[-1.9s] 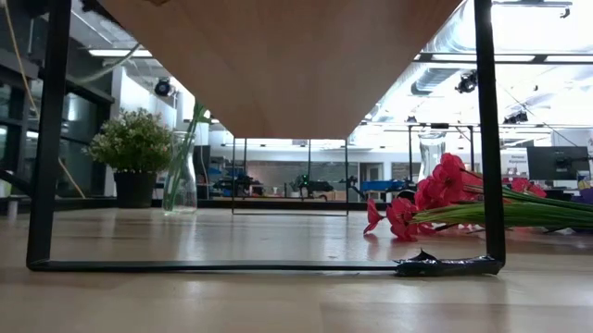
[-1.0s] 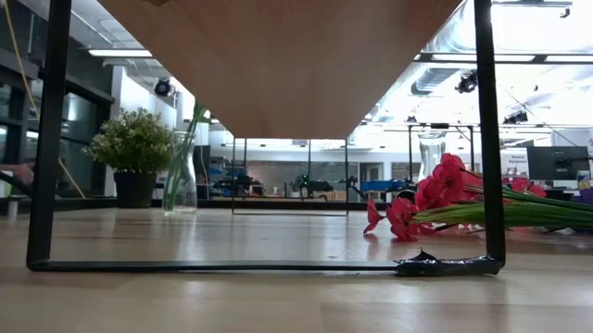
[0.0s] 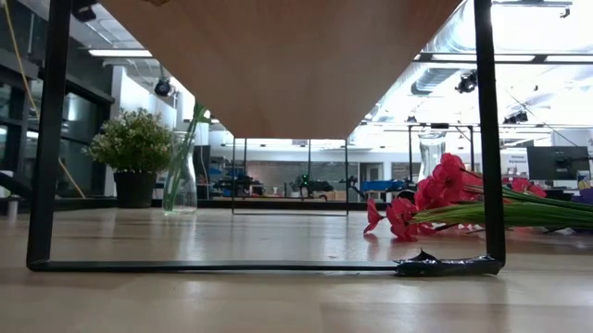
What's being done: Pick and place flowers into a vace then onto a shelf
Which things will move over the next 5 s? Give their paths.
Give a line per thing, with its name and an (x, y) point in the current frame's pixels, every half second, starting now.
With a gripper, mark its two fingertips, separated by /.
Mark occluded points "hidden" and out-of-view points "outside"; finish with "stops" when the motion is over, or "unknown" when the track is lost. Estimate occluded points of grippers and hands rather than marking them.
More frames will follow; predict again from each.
light pink tulip: (153, 19) (156, 36) (159, 47) (162, 57) (166, 69) (169, 77) (172, 81) (175, 88) (171, 102) (167, 116) (165, 124)
robot's left gripper: (156, 20)/(159, 19) (161, 38)/(164, 37) (168, 47)/(171, 46) (166, 52)/(170, 51) (175, 61)/(178, 60) (177, 64)/(181, 63) (182, 70)/(185, 69) (185, 71)/(194, 71) (182, 79)/(194, 78) (174, 81)/(186, 81) (167, 45)/(178, 44)

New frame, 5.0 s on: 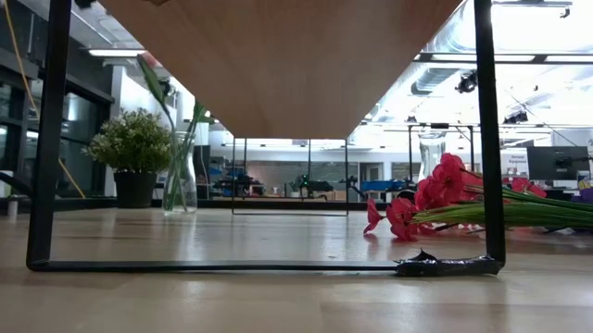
robot's left gripper: (167, 45)/(178, 44) outside outside outside outside outside outside outside outside outside outside

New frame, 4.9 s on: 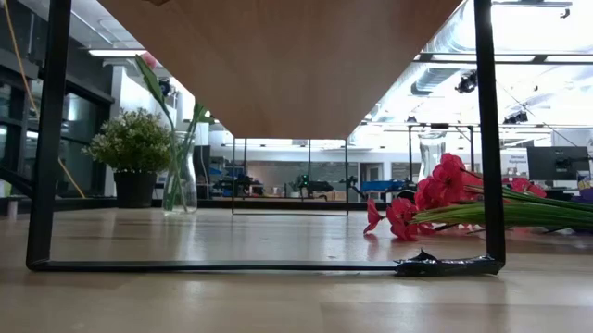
dark pink tulip: hidden (11, 206) (22, 159) (32, 112) (57, 76) (82, 40) hidden hidden hidden (192, 39) (198, 50)
robot's left gripper: outside outside outside outside (74, 90)/(79, 90) (142, 31)/(145, 29) outside outside (186, 22)/(188, 21) (194, 41)/(196, 41) (198, 51)/(200, 51)

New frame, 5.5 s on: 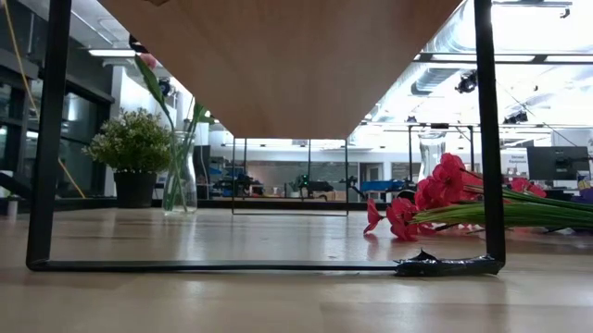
dark pink tulip: (204, 61) (206, 74) (206, 81) (205, 92) (199, 109) (194, 123) (192, 128) stops
robot's left gripper: (204, 61)/(207, 61) (210, 69)/(212, 70) (213, 79)/(215, 79) (209, 86)/(213, 87) (204, 95)/(212, 97) (196, 106)/(205, 108) (189, 102)/(198, 104) (187, 79)/(196, 80) (173, 44)/(183, 41) (158, 52)/(167, 50) (106, 70)/(114, 71)
robot's right gripper: outside outside outside outside outside outside outside outside (414, 29)/(414, 29) (479, 36)/(479, 36) (533, 10)/(533, 10)

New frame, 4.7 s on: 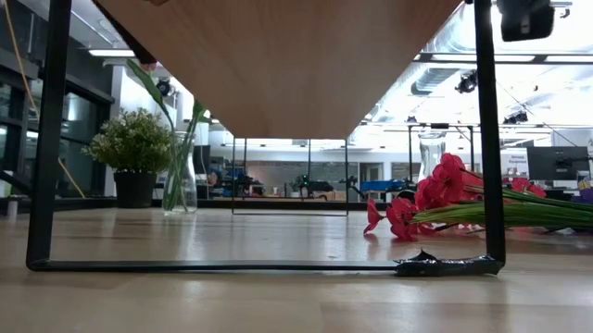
robot's left gripper: (151, 62)/(159, 61) (80, 65)/(88, 66) (7, 41)/(17, 39) (3, 40)/(14, 38) (5, 40)/(16, 38) (6, 40)/(17, 39) (14, 40)/(25, 39) stops
robot's right gripper: (501, 27)/(501, 27) (553, 2)/(553, 2) outside outside outside (563, 112)/(585, 131) (572, 135)/outside (567, 169)/(591, 183) (578, 203)/outside (572, 213)/(591, 220) (565, 214)/(579, 219)

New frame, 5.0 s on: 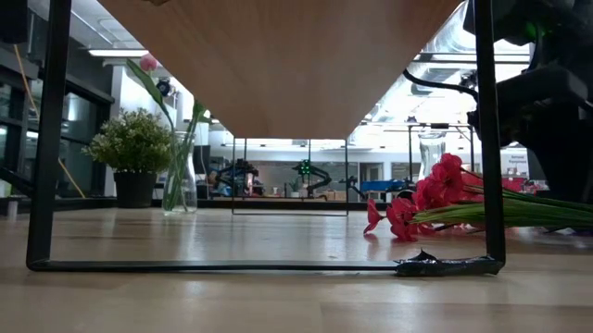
red flower sprig: (504, 196) (495, 194) (493, 193) (490, 172) (483, 137) (479, 110) (456, 60) (458, 14) (461, 4) (468, 11) (469, 19)
robot's right gripper: (565, 214)/(579, 219) (572, 218)/(575, 219) (586, 218)/(586, 218) (563, 179)/(564, 179) (542, 131)/(542, 132) (554, 102)/(554, 102) (516, 41)/(516, 41) outside outside outside (473, 5)/(473, 5)

